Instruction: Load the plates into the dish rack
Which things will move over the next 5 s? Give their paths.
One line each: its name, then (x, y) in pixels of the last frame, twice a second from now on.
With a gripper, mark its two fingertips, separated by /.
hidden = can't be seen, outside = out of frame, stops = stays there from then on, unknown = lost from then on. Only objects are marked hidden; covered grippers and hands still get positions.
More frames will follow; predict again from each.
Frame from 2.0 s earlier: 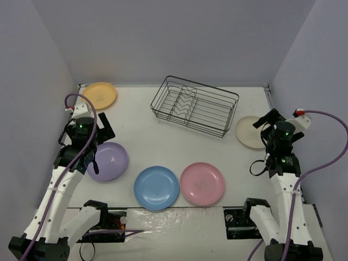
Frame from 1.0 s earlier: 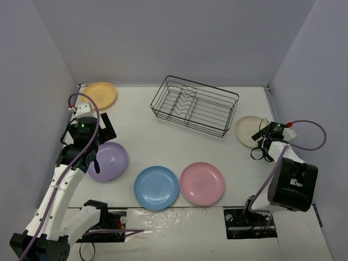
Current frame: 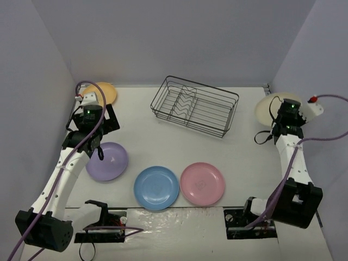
cream plate: (278, 110) (215, 77) (194, 69) (191, 75) (188, 79) (189, 83) (188, 87) stops
robot's left gripper: (91, 128)/(113, 121) (89, 125)/(111, 118) (86, 126)/(108, 119) (86, 127)/(108, 121) (86, 128)/(108, 121) (87, 128)/(108, 121) (88, 128)/(110, 121) (87, 126)/(109, 120) (98, 128)/(119, 121) (102, 134)/(122, 127) (101, 135)/(121, 128)
robot's right gripper: (291, 120)/(292, 121) (232, 65)/(234, 64) (198, 55)/(199, 54) (192, 60)/(192, 59) (190, 67)/(190, 66) (191, 69)/(192, 66) (190, 75)/(194, 67) (184, 77)/(197, 61) (212, 107)/(234, 111) (215, 159)/(235, 165) (213, 175)/(225, 179)

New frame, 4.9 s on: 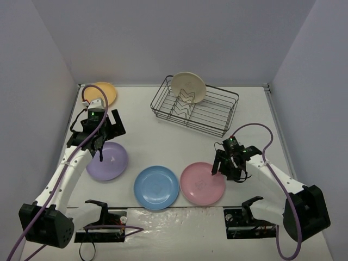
pink plate: (202, 184) (198, 173) (202, 157) (185, 96) (191, 79) (189, 78) (190, 81) (189, 85) stops
robot's left gripper: (101, 135)/(122, 128) (101, 135)/(121, 128) (101, 134)/(121, 128) (101, 130)/(121, 124) (96, 129)/(116, 123) (94, 129)/(115, 122) (93, 129)/(114, 123) (94, 130)/(115, 124) (94, 130)/(115, 124) (95, 130)/(116, 124) (94, 139)/(114, 129)
robot's right gripper: (213, 174)/(226, 179) (218, 176)/(219, 176) (220, 154)/(221, 155) (205, 95)/(207, 95) (199, 65)/(199, 64) (190, 63)/(190, 62) (189, 67)/(190, 66) (188, 70)/(188, 69) (188, 82)/(191, 73) (183, 81)/(192, 65) (178, 86)/(200, 80)

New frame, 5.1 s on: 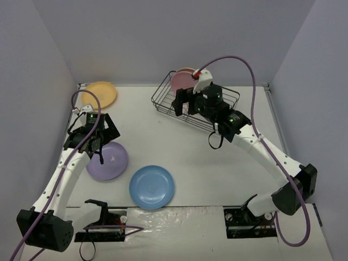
blue plate: (152, 188) (152, 188) (151, 183) (169, 99) (186, 80) (189, 80) (188, 84) (187, 89) stops
robot's left gripper: (94, 144)/(113, 134) (93, 157)/(111, 144) (92, 158)/(110, 145) (91, 148)/(110, 135) (94, 140)/(113, 129) (92, 138)/(111, 128) (92, 139)/(111, 128) (91, 139)/(110, 128) (91, 139)/(110, 129) (89, 141)/(108, 129) (81, 184)/(93, 165)
robot's right gripper: (172, 105)/(191, 99) (160, 177)/(174, 168) (168, 168)/(169, 168) (189, 90)/(191, 89) (202, 63)/(203, 62) (190, 65)/(190, 64) (188, 68)/(188, 67) (186, 72)/(186, 71) (185, 84)/(186, 77) (182, 79)/(189, 63) (177, 58)/(199, 43)

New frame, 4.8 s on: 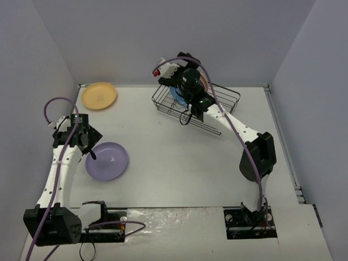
purple plate: (107, 161) (108, 159) (110, 157) (110, 125) (122, 90) (160, 74) (176, 75) (181, 83) (184, 88) (185, 88) (184, 94)
robot's left gripper: (79, 157)/(94, 141) (86, 191)/(96, 172) (97, 181)/(101, 173) (95, 162)/(96, 161) (106, 86)/(107, 86) (144, 64)/(145, 65) (166, 65)/(167, 66) (176, 74)/(176, 75) (179, 75)/(179, 77) (182, 77)/(182, 78) (183, 82)/(183, 83)
robot's right gripper: (174, 71)/(187, 54) (177, 63)/(200, 49) (181, 75)/(202, 62) (189, 72)/(213, 61) (201, 71)/(226, 61) (230, 64)/(257, 59) (245, 63)/(272, 60) (247, 66)/(273, 63) stops

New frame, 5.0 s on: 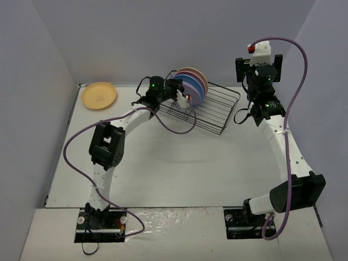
yellow plate: (99, 95) (99, 95) (99, 95) (99, 95) (99, 95) (99, 95) (99, 95) (100, 95) (100, 95) (133, 84) (175, 70)
robot's left gripper: (183, 81)/(183, 83) (184, 84)/(183, 86) (185, 73)/(185, 91) (157, 39)/(175, 56) (77, 86)/(92, 73) (78, 107)/(89, 93) (81, 114)/(91, 103) (85, 113)/(90, 107) (87, 105)/(88, 105) (116, 51)/(117, 51) (157, 53)/(158, 54)
robot's right gripper: (246, 67)/(272, 65) (247, 67)/(273, 65) (248, 67)/(274, 65) (242, 70)/(267, 70) (249, 75)/(272, 81) (257, 79)/(280, 86) (259, 79)/(282, 87) (261, 79)/(284, 88) (265, 77)/(288, 86) stops

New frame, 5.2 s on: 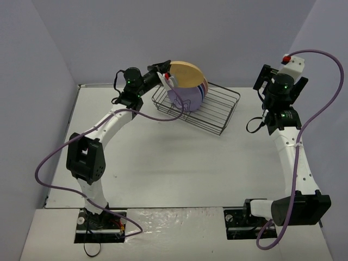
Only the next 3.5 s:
yellow plate: (185, 74) (186, 86) (186, 91) (186, 87) (183, 95) stops
robot's left gripper: (170, 61)/(171, 63) (176, 76)/(176, 77) (178, 79)/(178, 80) (177, 75)/(178, 76) (176, 86)/(176, 87) (176, 78)/(178, 95) (168, 51)/(180, 70) (120, 69)/(140, 66)
robot's right gripper: (265, 78)/(290, 87) (262, 81)/(286, 88) (261, 81)/(285, 88) (259, 83)/(282, 89) (259, 82)/(282, 89) (258, 82)/(281, 89) (255, 84)/(277, 90) (253, 97)/(274, 106)

